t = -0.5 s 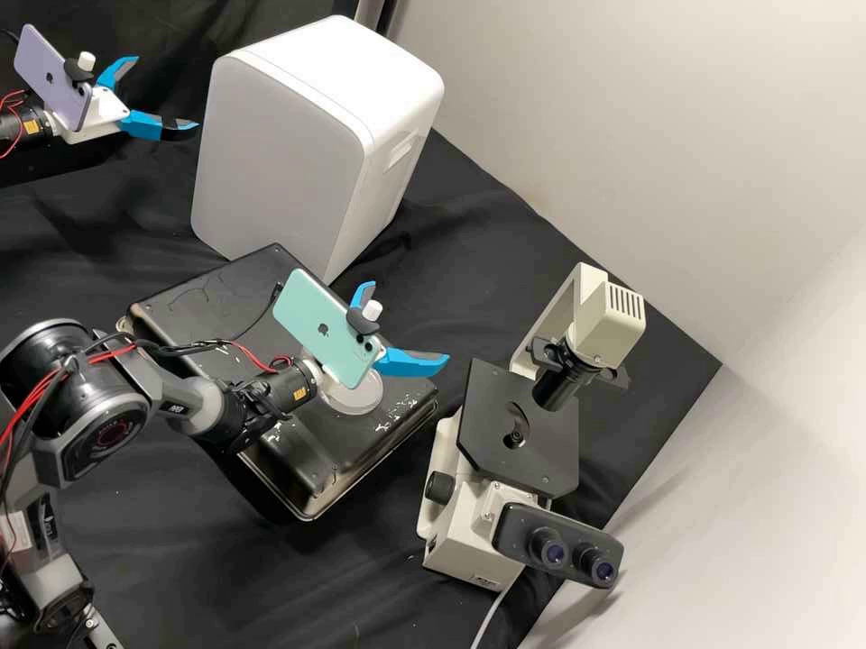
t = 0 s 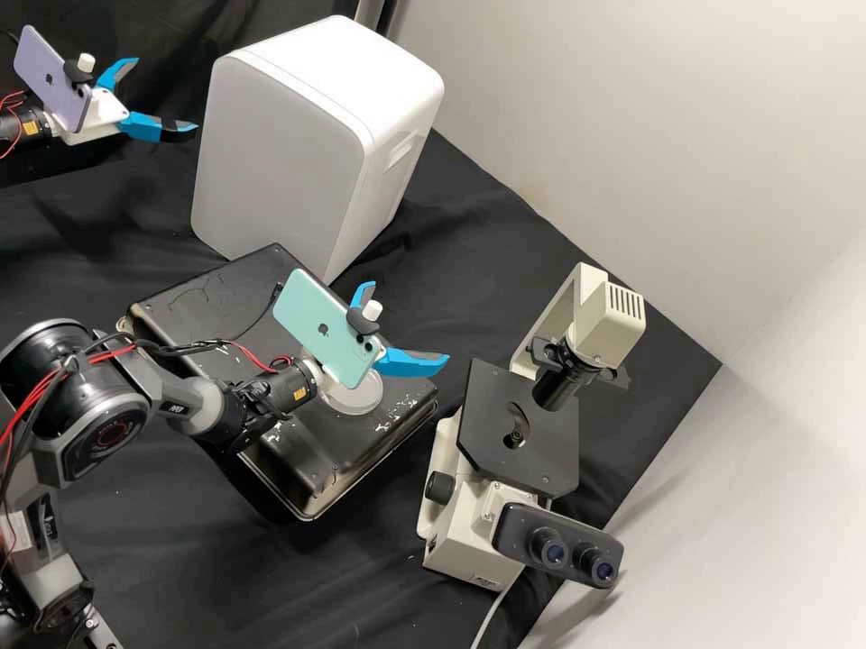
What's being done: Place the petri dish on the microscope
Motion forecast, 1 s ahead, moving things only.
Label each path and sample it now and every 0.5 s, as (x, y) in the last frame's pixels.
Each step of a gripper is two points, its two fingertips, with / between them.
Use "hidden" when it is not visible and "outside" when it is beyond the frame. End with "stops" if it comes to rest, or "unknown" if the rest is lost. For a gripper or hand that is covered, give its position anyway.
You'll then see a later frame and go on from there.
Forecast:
left gripper: (138, 58)/(198, 127) (134, 91)/(180, 168) (124, 127)/(149, 207)

